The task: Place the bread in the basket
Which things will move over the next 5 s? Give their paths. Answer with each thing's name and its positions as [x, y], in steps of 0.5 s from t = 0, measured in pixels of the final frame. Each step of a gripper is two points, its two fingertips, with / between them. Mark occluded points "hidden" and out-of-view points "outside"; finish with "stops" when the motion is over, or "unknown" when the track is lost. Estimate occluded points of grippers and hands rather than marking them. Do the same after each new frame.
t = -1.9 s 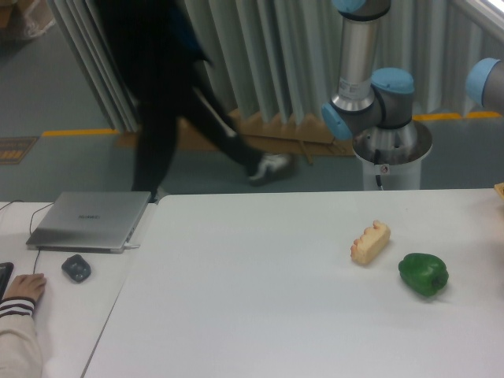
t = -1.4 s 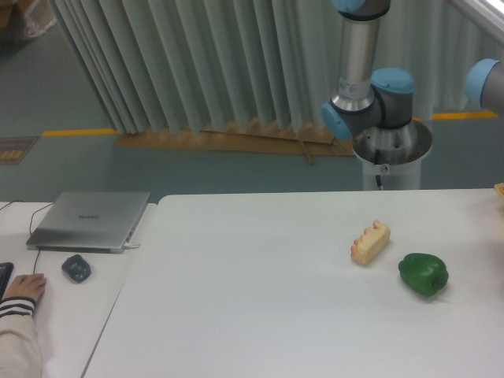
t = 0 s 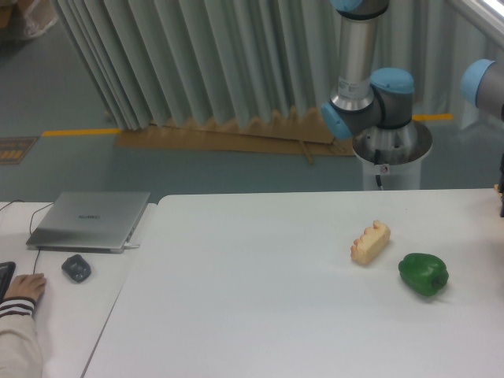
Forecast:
gripper: outside [493, 252]/[472, 219] [476, 250]/[454, 218] [436, 250]/[412, 220] [413, 236]/[389, 208] [387, 240]/[364, 211] [400, 242]/[377, 214] [396, 248]/[376, 219] [390, 247]/[368, 219] [384, 247]/[362, 219] [386, 248]/[364, 221]

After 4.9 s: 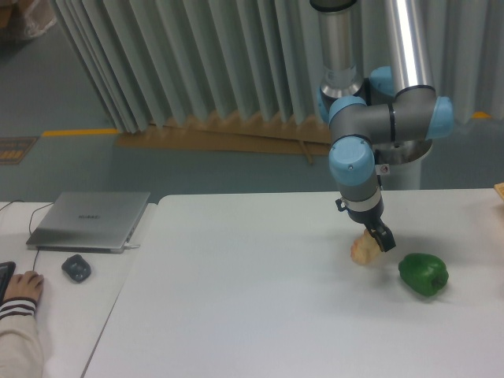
bread piece: [370, 243] [370, 243] [370, 243] [370, 243] [370, 243] [374, 241] [389, 232] [413, 219] [450, 206] [491, 197] hidden
gripper: [384, 248]/[362, 221] [385, 252]/[364, 225] [377, 252]/[356, 225] [379, 256]/[358, 230] [376, 250]/[365, 237] [377, 249]/[368, 239] [390, 240]/[381, 229] [414, 225]/[406, 213] [450, 213]/[443, 200] [494, 202]/[487, 188] outside

